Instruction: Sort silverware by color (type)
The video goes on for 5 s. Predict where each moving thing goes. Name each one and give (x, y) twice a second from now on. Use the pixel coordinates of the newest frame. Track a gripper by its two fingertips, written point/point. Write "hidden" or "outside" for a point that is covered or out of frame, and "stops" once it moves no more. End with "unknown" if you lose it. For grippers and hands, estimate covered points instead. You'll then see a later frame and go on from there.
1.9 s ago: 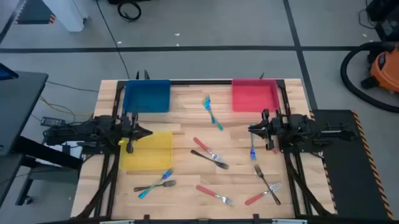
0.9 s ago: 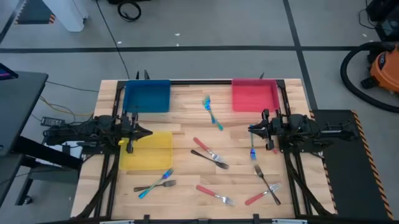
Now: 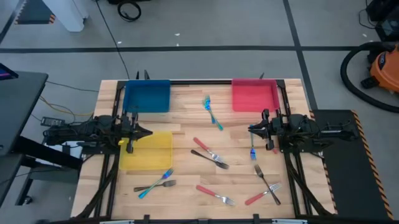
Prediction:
robot's right gripper: (248, 130)/(248, 128) (248, 130)/(248, 128) (248, 130)/(248, 128) (248, 130)/(248, 128) (249, 126)/(249, 124) (255, 120)/(255, 118) (256, 120)/(256, 118) (256, 115)/(256, 113) (256, 118)/(256, 116) (257, 117)/(257, 115) (258, 114)/(258, 112)

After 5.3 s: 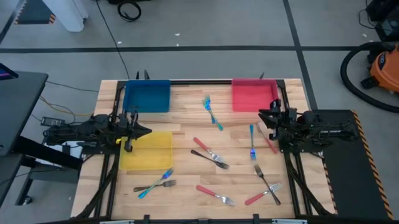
robot's left gripper: (152, 131)/(152, 132) (152, 131)/(152, 132) (152, 132)/(152, 132) (152, 132)/(152, 132) (152, 131)/(152, 132) (150, 129)/(150, 129) (155, 125)/(155, 126) (158, 126)/(158, 127) (158, 120)/(158, 121) stops
robot's right gripper: (259, 113)/(259, 110) (256, 116)/(257, 109) (256, 116)/(257, 109) (254, 115)/(255, 108) (254, 112)/(256, 106) (263, 99)/(266, 93) (262, 101)/(265, 96) (263, 116)/(267, 112) (258, 127)/(263, 124) (263, 133)/(268, 129) (262, 137)/(267, 134)

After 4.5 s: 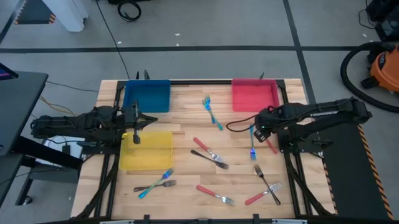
pink-handled fork: (267, 138) (267, 138) (267, 138) (267, 138) (266, 137) (261, 128) (255, 99) (258, 86) (256, 96) (253, 100) (252, 101)
robot's right gripper: (263, 133)/(268, 129) (262, 137)/(267, 134) (262, 138)/(267, 134) (262, 137)/(267, 134) (262, 135)/(263, 135) (256, 128)/(256, 127) (250, 87)/(250, 87) (252, 82)/(252, 82) (252, 95)/(252, 95) (252, 102)/(253, 101) (254, 98)/(255, 96)

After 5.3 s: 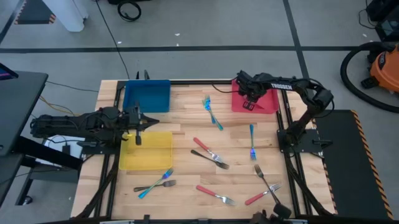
robot's left gripper: (160, 121)/(160, 122) (160, 118)/(160, 119) (160, 117)/(160, 118) (160, 117)/(160, 118) (160, 117)/(160, 118) (160, 117)/(160, 118) (160, 117)/(160, 117) (160, 116)/(160, 117) (168, 119)/(168, 120) (176, 120)/(176, 123) (188, 120)/(189, 127)
robot's right gripper: (253, 98)/(254, 97) (251, 92)/(252, 90) (249, 92)/(250, 90) (242, 100)/(243, 99) stops

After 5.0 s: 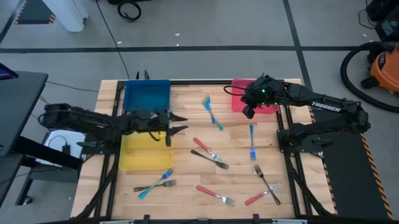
robot's left gripper: (188, 120)/(189, 127) (203, 132)/(202, 138) (206, 140)/(205, 146) (206, 148)/(204, 154) (208, 150)/(206, 156) (210, 153)/(208, 158) (210, 156)/(208, 162) (208, 157)/(206, 163) (208, 156)/(207, 162) (207, 159)/(207, 160) (207, 160)/(206, 160)

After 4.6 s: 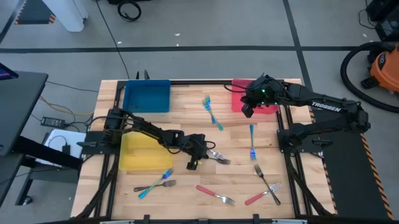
black metal fork: (211, 158) (211, 157) (211, 156) (209, 154) (201, 146) (190, 139) (174, 136) (161, 136) (154, 137) (151, 141) (150, 144)
robot's left gripper: (207, 160)/(207, 160) (207, 160)/(206, 160) (207, 159)/(207, 160) (205, 155)/(205, 155) (198, 148)/(198, 148) (183, 137)/(183, 137) (167, 135)/(167, 135) (156, 136)/(156, 136) (149, 139)/(149, 139) (148, 141)/(148, 141) (147, 143)/(147, 144)

